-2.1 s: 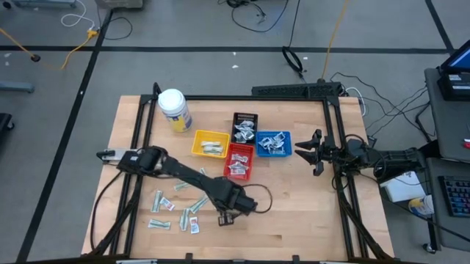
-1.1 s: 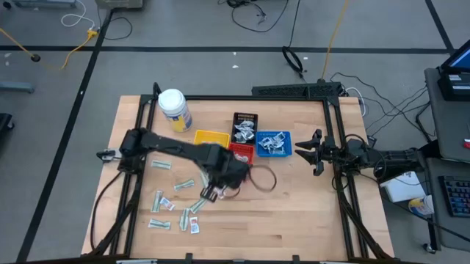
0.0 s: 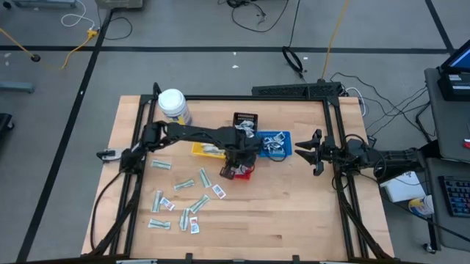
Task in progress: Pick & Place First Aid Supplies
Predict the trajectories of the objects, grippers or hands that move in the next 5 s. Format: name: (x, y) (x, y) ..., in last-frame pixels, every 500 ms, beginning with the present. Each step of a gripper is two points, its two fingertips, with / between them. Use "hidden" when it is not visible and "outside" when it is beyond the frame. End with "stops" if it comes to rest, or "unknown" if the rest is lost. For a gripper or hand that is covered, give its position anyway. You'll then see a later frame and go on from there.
robot's left gripper: (236, 164)/(236, 164) (238, 162)/(236, 167) (233, 160)/(227, 168) (231, 171)/(224, 177) (227, 188)/(220, 193) (223, 192)/(215, 198) (223, 192)/(217, 197) (220, 199)/(219, 200) (214, 193)/(214, 193) (210, 188)/(210, 188) (215, 161)/(215, 161)

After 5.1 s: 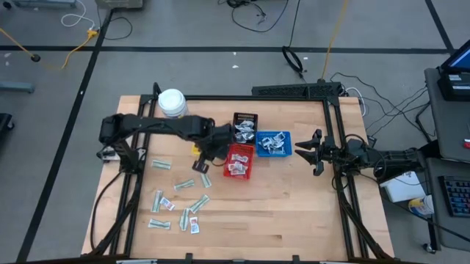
robot's left gripper: (215, 157)/(215, 157) (223, 151)/(223, 151) (239, 151)/(239, 151) (242, 162)/(242, 162) (242, 161)/(241, 166) (235, 145)/(241, 153) (226, 157)/(235, 163) (220, 192)/(231, 198) (210, 223)/(221, 229) (195, 226)/(206, 229) (192, 223)/(203, 225)

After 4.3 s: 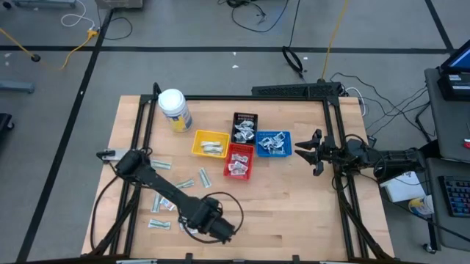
robot's left gripper: (200, 226)/(211, 230) (189, 222)/(200, 224) (192, 220)/(203, 222) (193, 219)/(201, 221) (202, 219)/(202, 219) (202, 218)/(202, 218) (198, 219)/(198, 219) (211, 183)/(211, 183) (216, 161)/(216, 161) (235, 154)/(235, 154) (238, 158)/(238, 158)

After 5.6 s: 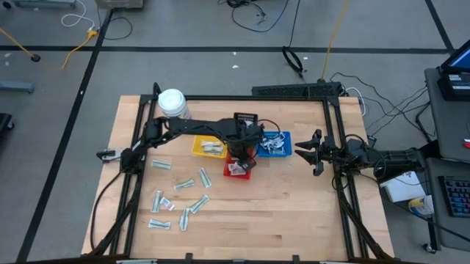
robot's left gripper: (239, 157)/(244, 163) (231, 153)/(234, 163) (220, 158)/(216, 169) (196, 180)/(190, 191) (177, 190)/(170, 201) (173, 197)/(166, 208) (174, 201)/(167, 211) (174, 204)/(172, 206) (172, 200)/(172, 200) (175, 191)/(175, 191) (197, 178)/(197, 178)

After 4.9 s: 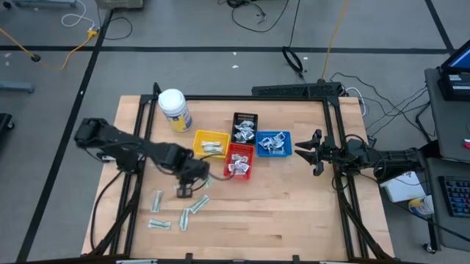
robot's left gripper: (191, 180)/(191, 180) (217, 169)/(217, 169) (240, 158)/(240, 158) (247, 158)/(247, 158) (245, 156)/(248, 161) (233, 154)/(236, 163) (227, 157)/(230, 165) (214, 163)/(213, 172) (199, 166)/(193, 174) (205, 172)/(198, 179) (208, 178)/(200, 184)

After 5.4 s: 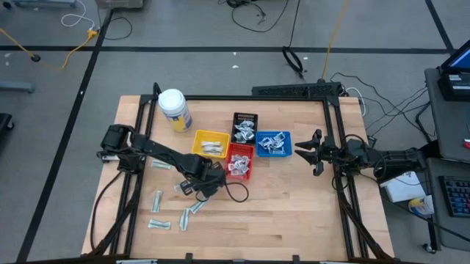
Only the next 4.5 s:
robot's left gripper: (210, 180)/(203, 184) (207, 187)/(206, 187) (210, 179)/(204, 183) (204, 183)/(202, 185) (203, 176)/(202, 176) (198, 169)/(198, 170) (208, 150)/(208, 150) (214, 136)/(214, 136) (218, 146)/(218, 146) (220, 138)/(220, 145)

